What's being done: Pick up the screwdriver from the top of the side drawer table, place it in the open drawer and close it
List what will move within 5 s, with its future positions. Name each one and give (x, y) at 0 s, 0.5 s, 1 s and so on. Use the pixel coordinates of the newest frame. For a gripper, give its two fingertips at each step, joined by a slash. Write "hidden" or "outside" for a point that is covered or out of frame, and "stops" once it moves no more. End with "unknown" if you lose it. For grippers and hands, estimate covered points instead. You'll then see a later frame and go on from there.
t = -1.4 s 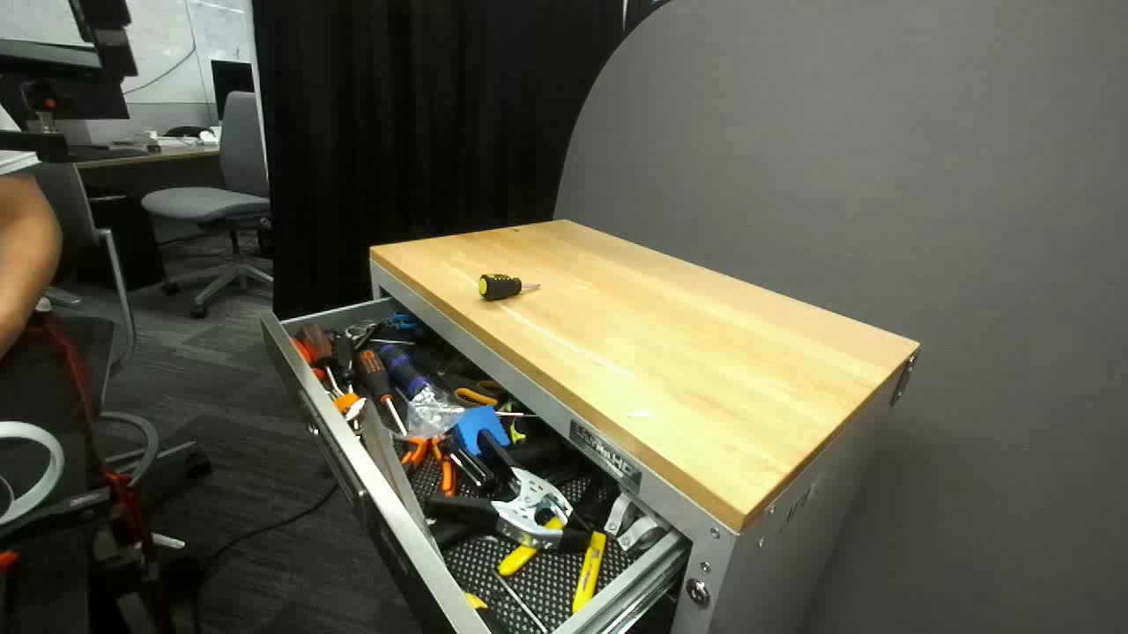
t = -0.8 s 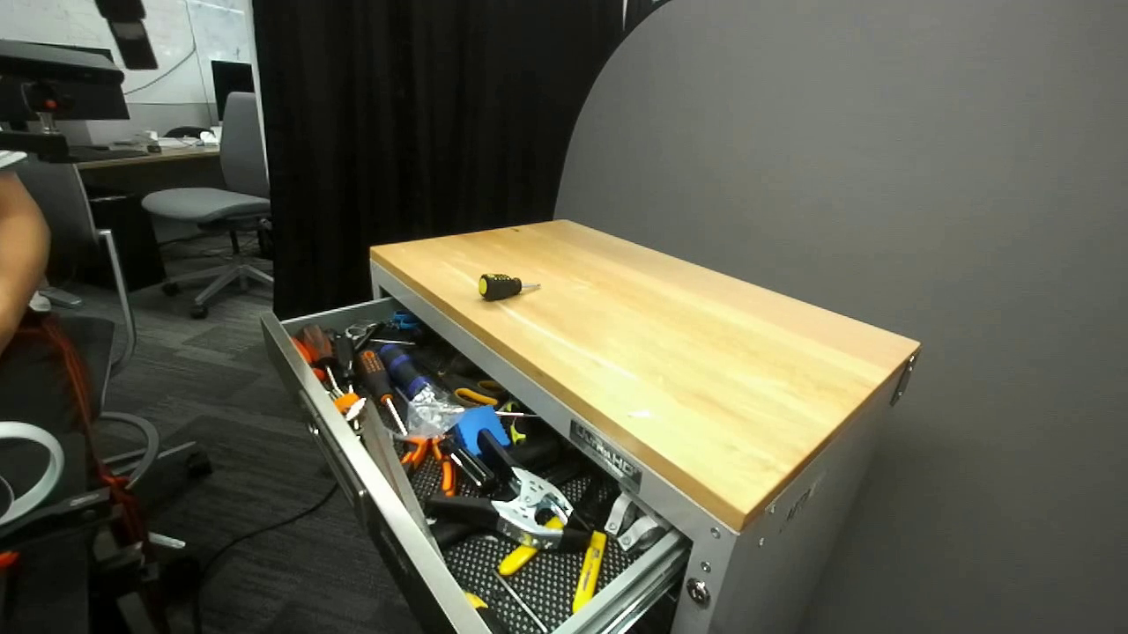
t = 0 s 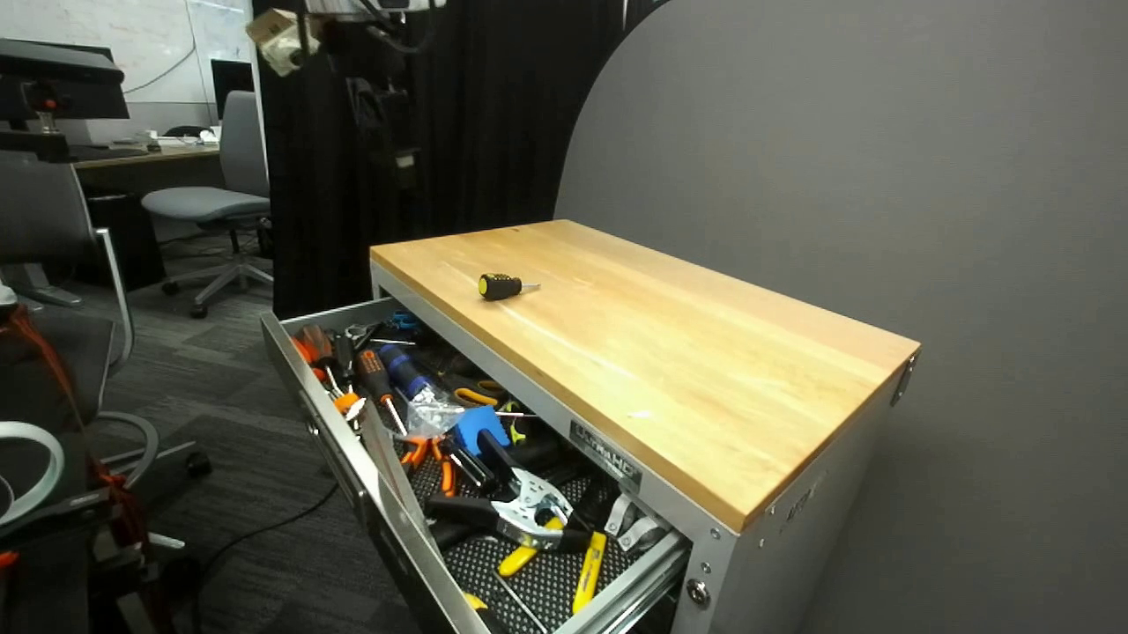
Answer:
stubby black and yellow screwdriver: (504, 287) (504, 287) (504, 287) (504, 287) (501, 287) (494, 287) (445, 287) (383, 346) (376, 381) (395, 398) (409, 394)
gripper: (408, 184)/(385, 164) (487, 226)/(459, 212) (512, 258)/(485, 243) (514, 287)/(489, 270) (506, 299)/(495, 291) (502, 300)/(495, 293) (444, 301)/(441, 293) (385, 318)/(390, 301) (305, 374)/(330, 341) (240, 437)/(271, 411) (299, 428)/(305, 421)

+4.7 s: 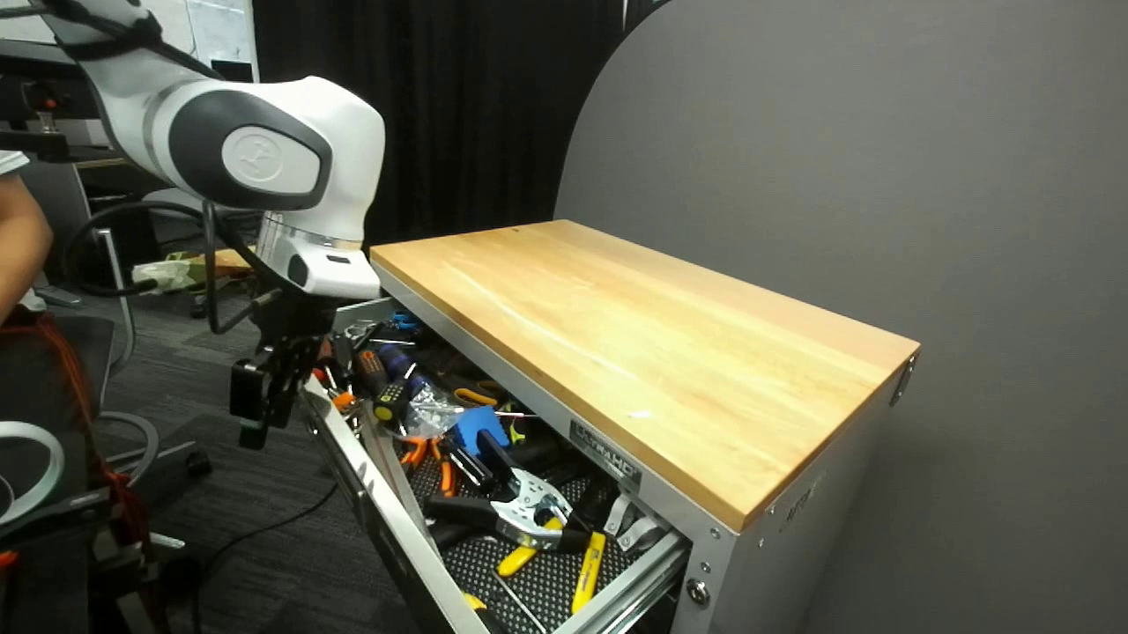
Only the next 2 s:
stubby black and yellow screwdriver: (395, 398) (427, 387) (458, 375) hidden hidden
metal tool drawer with black front: (462, 472) (505, 457) (567, 435) (592, 426) (592, 426)
gripper: (254, 446)/(277, 426) (325, 414)/(325, 413) (406, 385)/(406, 385) (437, 371)/(438, 370) (376, 311)/(382, 289)

